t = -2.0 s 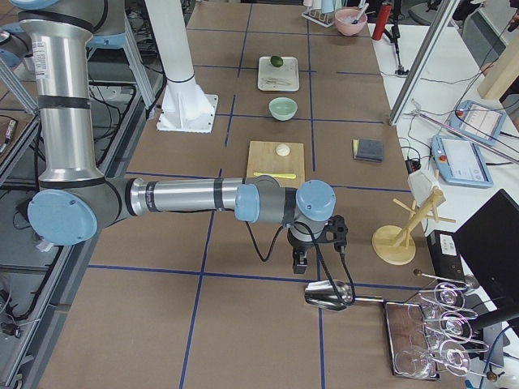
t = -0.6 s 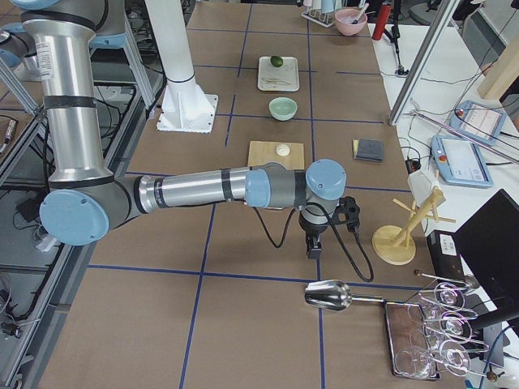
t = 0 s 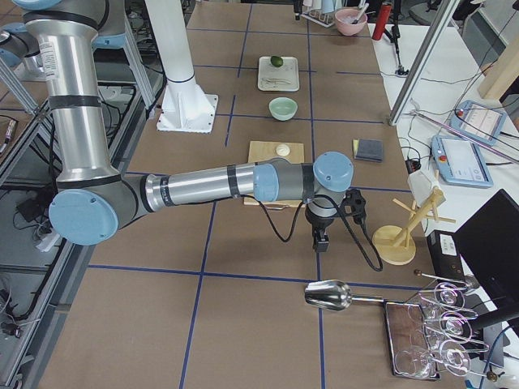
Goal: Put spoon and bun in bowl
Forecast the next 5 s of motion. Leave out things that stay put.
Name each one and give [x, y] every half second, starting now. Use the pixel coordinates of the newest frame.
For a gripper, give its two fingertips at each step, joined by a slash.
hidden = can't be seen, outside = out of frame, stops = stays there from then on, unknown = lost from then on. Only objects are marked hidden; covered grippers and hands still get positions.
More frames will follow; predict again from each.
white spoon: [277, 82] [277, 82] [277, 82] [277, 82] [277, 82] [277, 82] [277, 82] [277, 82] [279, 77] [282, 69] [286, 73]
robot's left gripper: [296, 21]/[294, 27] [288, 48]/[288, 55] [281, 66]/[281, 75] [280, 73]/[280, 81] [281, 75]/[281, 83] [280, 77]/[280, 84] [278, 78]/[278, 85] [278, 81]/[278, 83] [278, 79]/[278, 80] [283, 72]/[284, 74] [287, 74]/[287, 75]
robot's right gripper: [312, 216]/[317, 243] [320, 192]/[322, 217] [319, 171]/[320, 195] [317, 157]/[318, 180] [315, 151]/[315, 173] [315, 148]/[315, 169] [312, 147]/[313, 168] [307, 140]/[309, 160] [300, 129]/[301, 147] [289, 129]/[289, 145] [288, 137]/[289, 153]

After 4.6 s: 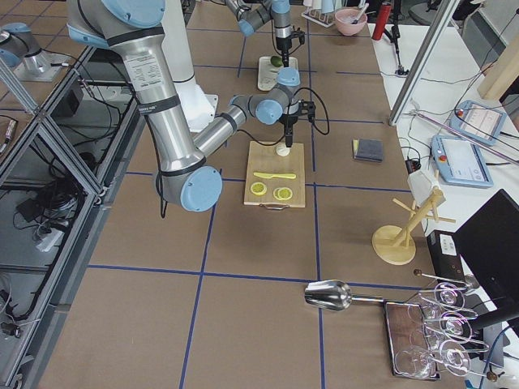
white bun: [282, 150] [282, 150] [282, 150] [282, 150] [283, 149] [285, 146] [287, 139] [288, 125] [286, 113] [283, 102] [281, 95]
white spoon: [283, 68] [287, 73] [291, 79] [294, 83] hidden hidden hidden hidden hidden hidden [293, 108]
robot's left gripper: [284, 72]/[284, 74] [287, 74]/[288, 76] [291, 79]/[292, 80] [295, 85]/[296, 86] [293, 93]/[294, 94] [292, 98]/[293, 99] [291, 95]/[295, 98] [294, 78]/[297, 83] [302, 54]/[303, 61] [307, 45]/[307, 53] [307, 44]/[307, 52]
robot's right gripper: [288, 130]/[288, 146] [287, 138]/[288, 153] [283, 141]/[284, 155] [282, 142]/[283, 155] [283, 147]/[283, 150] [285, 143]/[285, 146] [286, 140]/[286, 142] [288, 123]/[288, 125] [286, 102]/[286, 104] [282, 95]/[282, 97] [282, 87]/[282, 97]

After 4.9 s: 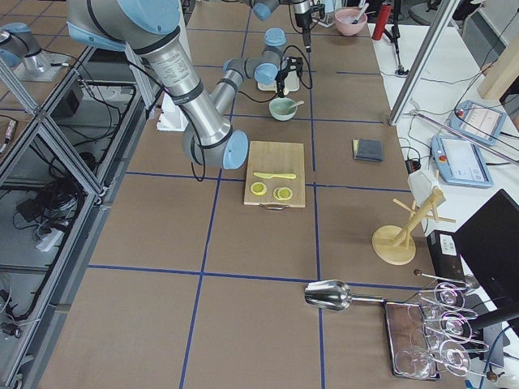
white bun: [281, 93] [281, 100] [281, 106] [281, 108] [281, 108] hidden hidden [281, 108] stops
robot's left gripper: [307, 44]/[307, 53] [307, 44]/[306, 53] [306, 44]/[306, 53] [308, 39]/[307, 48] [310, 17]/[307, 26] outside/[300, 3] outside outside outside outside outside
robot's right gripper: [282, 90]/[282, 97] [282, 82]/[282, 98] [283, 82]/[283, 97] [290, 86]/[289, 102] [297, 106]/[300, 121] [306, 131]/[311, 148] [305, 174]/[314, 194] [300, 213]/[308, 237] [294, 232]/[299, 259] [292, 238]/[296, 266] [290, 242]/[292, 271]

